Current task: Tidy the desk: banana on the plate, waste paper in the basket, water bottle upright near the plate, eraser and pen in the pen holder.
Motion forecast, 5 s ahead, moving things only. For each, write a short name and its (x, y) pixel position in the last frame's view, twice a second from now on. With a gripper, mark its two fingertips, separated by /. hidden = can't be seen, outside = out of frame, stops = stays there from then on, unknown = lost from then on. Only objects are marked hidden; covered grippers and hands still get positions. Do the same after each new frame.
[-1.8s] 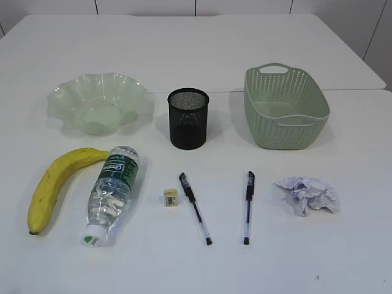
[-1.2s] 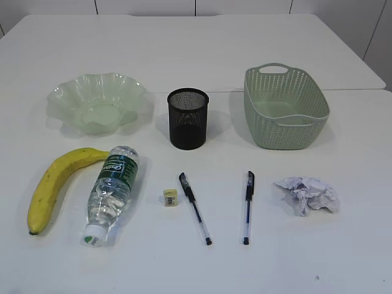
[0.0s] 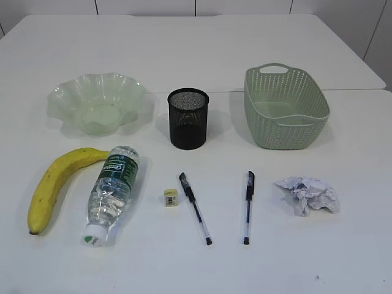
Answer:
yellow banana: (57, 179) (57, 179) (57, 179) (57, 179) (57, 179) (57, 179) (57, 179) (57, 179) (58, 180) (57, 171) (58, 138)
robot's left gripper: outside outside outside outside outside (14, 141)/(42, 142) (37, 161)/(63, 162) (44, 174)/(70, 175) (50, 182)/(71, 183) (53, 181)/(67, 182) (45, 153)/(60, 154)

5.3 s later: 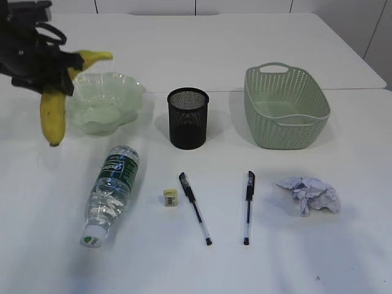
yellow banana: (63, 89) (87, 73) (92, 81) (96, 87) (99, 91) (101, 94) stops
robot's left gripper: (51, 98)/(67, 97) (76, 73)/(90, 69) (83, 84)/(94, 77) (90, 90)/(99, 82) (88, 93)/(100, 82) (86, 97)/(103, 82) (58, 79)/(82, 71) (7, 67)/(37, 66) outside outside outside
robot's right gripper: outside outside outside outside outside outside outside outside outside (381, 153)/outside (348, 171)/(388, 167)

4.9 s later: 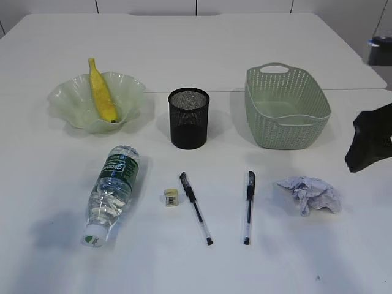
crumpled white paper: (310, 194) (310, 194) (310, 194) (313, 195) (307, 182) (299, 133) (291, 83) (279, 70) (271, 100) (293, 113) (293, 113)
robot's right gripper: (356, 165)/outside (320, 172)/(356, 169) (309, 188)/(342, 184) (303, 198)/(334, 195) (309, 191)/(319, 190) (317, 165)/(326, 165) (301, 79)/(311, 80) (282, 75)/(291, 76) (270, 85)/(294, 89) (270, 79)/(298, 84) (295, 56)/(326, 61)

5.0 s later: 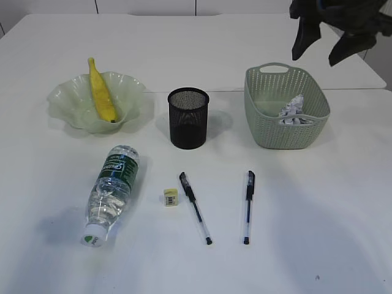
clear water bottle with green label: (112, 193) (112, 193) (112, 193) (112, 193) (112, 193) (112, 193) (112, 193) (112, 193) (110, 193) (103, 186) (90, 175)
robot's left gripper: outside outside outside/(7, 189) (36, 203)/(67, 203) (65, 215)/(102, 213) (80, 229)/(115, 227) (86, 227)/(119, 225) (88, 232)/(118, 230) (89, 237)/(113, 235) (90, 241)/(106, 240) (64, 236)/(80, 238)
robot's right gripper: (297, 56)/(329, 61) (310, 137)/(348, 137) (325, 181)/(365, 180) (324, 181)/(363, 180) (324, 180)/(363, 179) stops

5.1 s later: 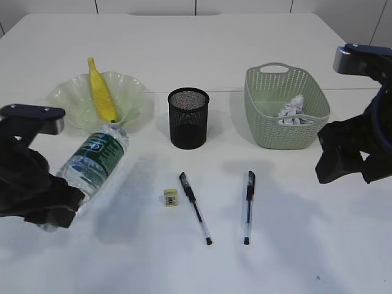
clear water bottle with green label: (87, 172) (37, 116) (24, 89) (26, 93) (30, 98) (45, 110) (67, 128) (69, 129) (70, 129) (69, 132) (67, 133)
robot's left gripper: (55, 223)/(71, 226) outside/(3, 179) outside outside outside outside outside/(7, 191) outside/(7, 193) outside/(9, 193) outside/(6, 198) outside/(6, 198)
robot's right gripper: (322, 177)/(361, 176) (322, 177)/(361, 176) (318, 178)/(356, 178) (316, 180)/(354, 179) (316, 181)/(353, 179) (299, 143)/(324, 127) (237, 131)/(246, 93) (203, 112)/(193, 64) (155, 121)/(135, 68) (99, 157)/(73, 113) (86, 152)/(59, 110)

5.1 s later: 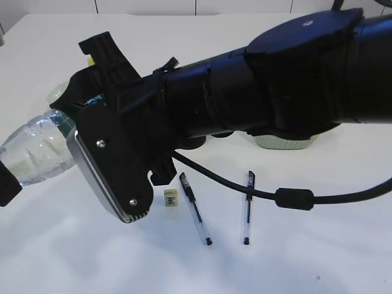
clear water bottle with green label: (67, 133) (69, 129) (75, 126) (80, 123) (82, 122) (83, 121) (89, 116) (94, 106) (100, 93) (125, 59) (146, 31)
robot's left gripper: outside/(6, 198) outside/(11, 199) (4, 182)/(16, 192) (7, 178)/(20, 187) (9, 177)/(22, 186) (9, 176)/(22, 185) (7, 170)/(23, 183) outside/(8, 168) outside/(5, 162) outside/(5, 162) (3, 123)/(22, 136)
robot's right gripper: (85, 152)/(58, 110) (88, 143)/(63, 104) (97, 132)/(76, 92) (105, 126)/(86, 86) (108, 122)/(91, 85) (108, 120)/(92, 88) (110, 119)/(96, 86) (126, 110)/(115, 79) (120, 109)/(115, 76) (141, 85)/(150, 58) (132, 72)/(145, 51)

